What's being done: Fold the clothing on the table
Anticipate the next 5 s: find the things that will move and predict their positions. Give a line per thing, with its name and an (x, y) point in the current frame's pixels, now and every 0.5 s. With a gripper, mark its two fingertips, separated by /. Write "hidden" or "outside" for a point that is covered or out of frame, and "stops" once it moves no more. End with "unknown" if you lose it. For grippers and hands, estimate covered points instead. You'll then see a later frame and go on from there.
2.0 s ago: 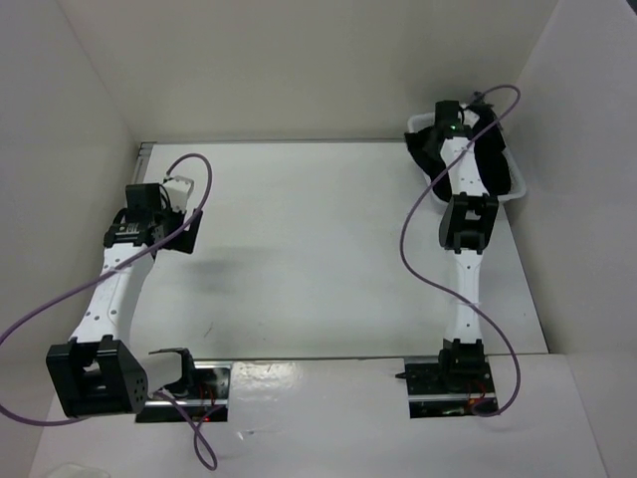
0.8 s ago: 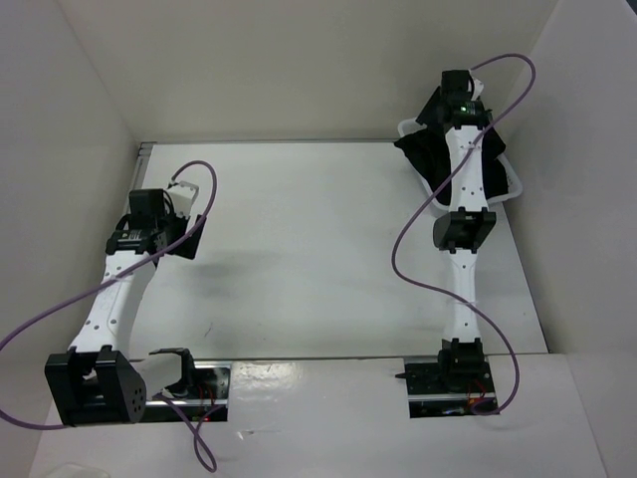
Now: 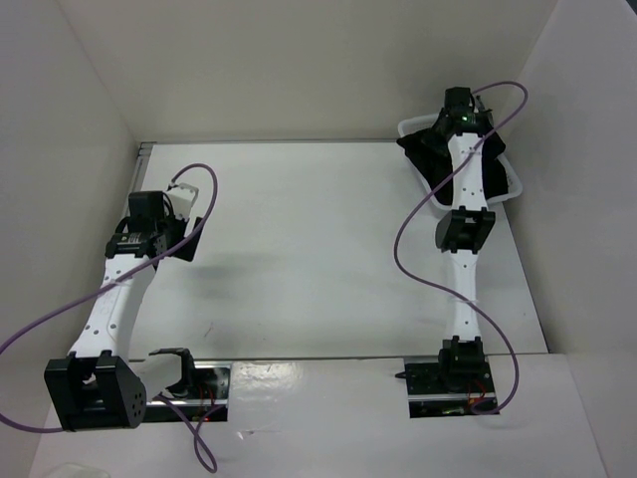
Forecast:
black pleated skirt: (454, 155) (458, 130) (384, 141) (314, 220) (296, 282) (296, 282) (296, 281) (296, 281) (297, 281) (313, 283) (316, 289)
plain black garment: (467, 176) (465, 185) (459, 192) stops
robot's left gripper: (157, 235)/(190, 246) (158, 233)/(191, 245) (158, 225)/(194, 235) (153, 210)/(191, 218) (172, 211)/(205, 230) (262, 267)/(273, 299) (296, 294)/(297, 329) (304, 303)/(305, 330) (297, 307)/(297, 307) (254, 246)/(254, 246) (242, 265)/(242, 265)
robot's right gripper: (425, 150)/(425, 150) (473, 61)/(473, 61) (397, 38)/(397, 38) (294, 73)/(300, 73) (286, 138)/(324, 142) (371, 244)/(402, 253) (334, 229)/(359, 236) (318, 222)/(342, 230) (337, 232)/(337, 232) (403, 216)/(403, 216) (370, 206)/(399, 219)

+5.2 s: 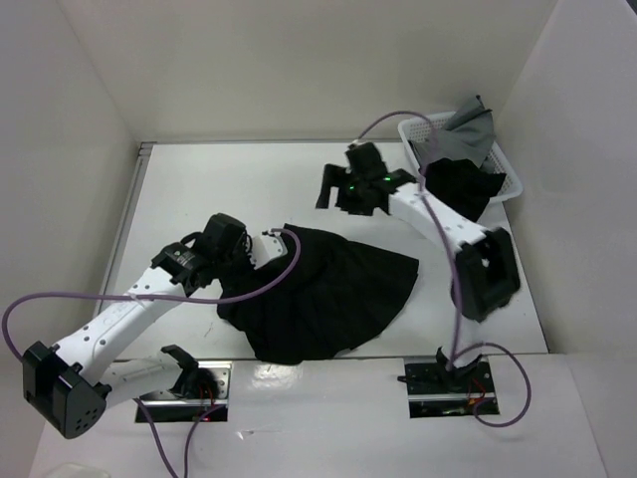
black pleated skirt: (315, 292) (313, 292) (312, 292) (335, 271) (334, 281) (331, 282) (313, 276) (292, 275) (316, 279) (316, 265) (316, 265)
robot's left gripper: (242, 269)/(242, 269) (236, 278)/(236, 278) (220, 247)/(220, 247) (259, 267)/(259, 267) (265, 266)/(265, 266) (261, 261)/(261, 261) (222, 209)/(222, 209) (192, 196)/(192, 196) (258, 197)/(258, 197) (238, 170)/(262, 184) (227, 252)/(248, 268)
robot's right gripper: (318, 207)/(347, 212) (287, 250)/(314, 244) (342, 235)/(342, 235) (364, 275)/(391, 287) (322, 283)/(353, 287) (330, 273)/(351, 276) (354, 231)/(354, 231) (367, 251)/(367, 251) (377, 214)/(382, 218) (378, 201)/(401, 216) (384, 254)/(410, 267)

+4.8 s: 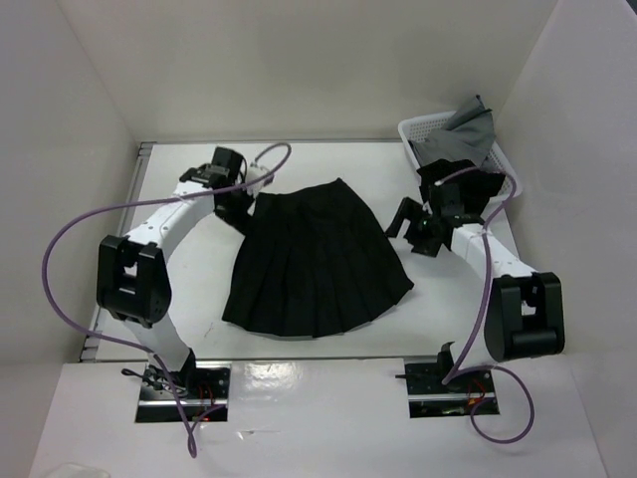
robot's left gripper: (228, 215)/(251, 232) (239, 262)/(243, 265) (220, 245)/(239, 263) (233, 286)/(243, 300) (226, 269)/(238, 289) (264, 252)/(265, 288) (312, 294)/(302, 327) (318, 304)/(310, 333) (308, 315)/(308, 315) (303, 291)/(300, 321) (226, 265)/(237, 295)
robot's right gripper: (385, 235)/(411, 248) (382, 262)/(404, 273) (385, 265)/(407, 281) (390, 285)/(400, 293) (387, 272)/(400, 283) (385, 270)/(409, 290) (387, 266)/(411, 287) (386, 268)/(410, 288) (389, 265)/(414, 286) (387, 275)/(413, 294) (383, 269)/(407, 286)

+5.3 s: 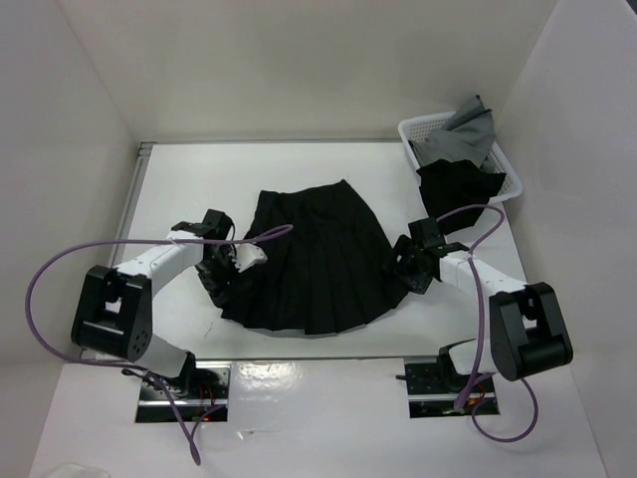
black pleated skirt: (316, 263) (313, 267) (307, 274) (298, 279) (307, 263) (312, 260) stops
robot's left gripper: (213, 282)/(226, 307) (235, 294)/(239, 306) (209, 286)/(209, 286) (198, 252)/(198, 252) (202, 266)/(204, 269) (177, 178)/(199, 207) (312, 298)/(302, 334) (320, 307)/(313, 336) (325, 308)/(325, 308) (313, 276)/(313, 276) (299, 225)/(299, 225)
robot's right gripper: (382, 272)/(404, 287) (392, 285)/(392, 285) (385, 283)/(385, 283) (392, 282)/(392, 282) (409, 245)/(409, 245) (406, 248)/(406, 248) (407, 251)/(407, 251) (407, 254)/(407, 254) (407, 254)/(407, 254) (409, 252)/(409, 252) (416, 237)/(416, 237)

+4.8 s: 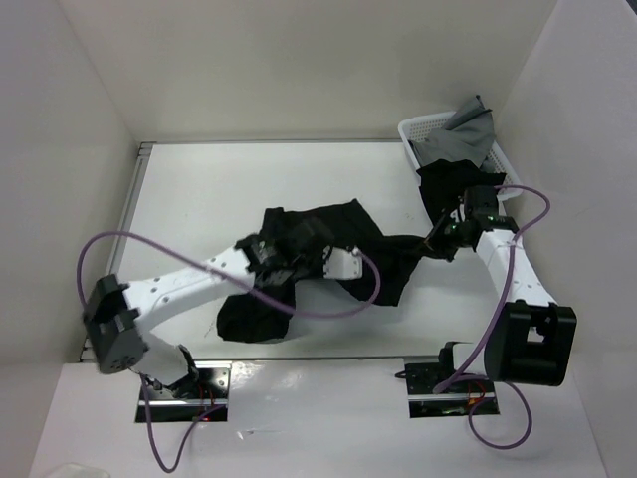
black pleated skirt: (314, 264) (316, 253) (318, 249) (318, 249) (319, 249) (328, 254) (332, 267) (335, 276) (339, 285) (342, 294) (335, 293)
robot's left gripper: (308, 256)/(308, 256) (293, 232)/(293, 232) (293, 241)/(293, 241) (294, 242)/(294, 242) (294, 243)/(294, 243) (292, 243)/(296, 256) (306, 228)/(310, 253) (288, 262)/(296, 282) (269, 288)/(272, 313) (282, 255)/(290, 279) (288, 240)/(302, 256)
robot's right gripper: (414, 250)/(414, 250) (413, 239)/(414, 240) (375, 194)/(403, 204) (335, 300)/(335, 300) (360, 268)/(360, 268) (367, 224)/(367, 224) (372, 229)/(385, 235) (378, 263)/(378, 263) (380, 273)/(388, 277) (354, 271)/(354, 271) (320, 311)/(320, 311)

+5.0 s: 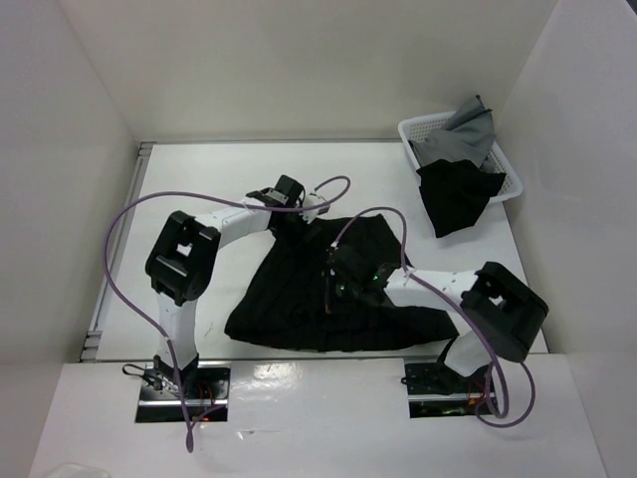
black pleated skirt: (334, 293) (326, 282) (327, 283) (327, 282) (323, 278) (321, 277) stops
robot's left gripper: (287, 238)/(301, 254) (270, 233)/(288, 248) (316, 264)/(325, 287) (307, 301)/(309, 323) (300, 334)/(294, 359) (305, 255)/(308, 285) (293, 302)/(295, 330) (296, 296)/(297, 326) (251, 210)/(273, 228) (252, 218)/(270, 229) (265, 217)/(265, 217)
robot's right gripper: (319, 314)/(319, 314) (324, 327)/(324, 327) (363, 280)/(363, 280) (367, 277)/(367, 277) (359, 258)/(359, 258) (340, 185)/(355, 192) (339, 203)/(357, 210) (336, 186)/(359, 192) (332, 193)/(355, 198) (337, 206)/(349, 208) (357, 208)/(357, 208)

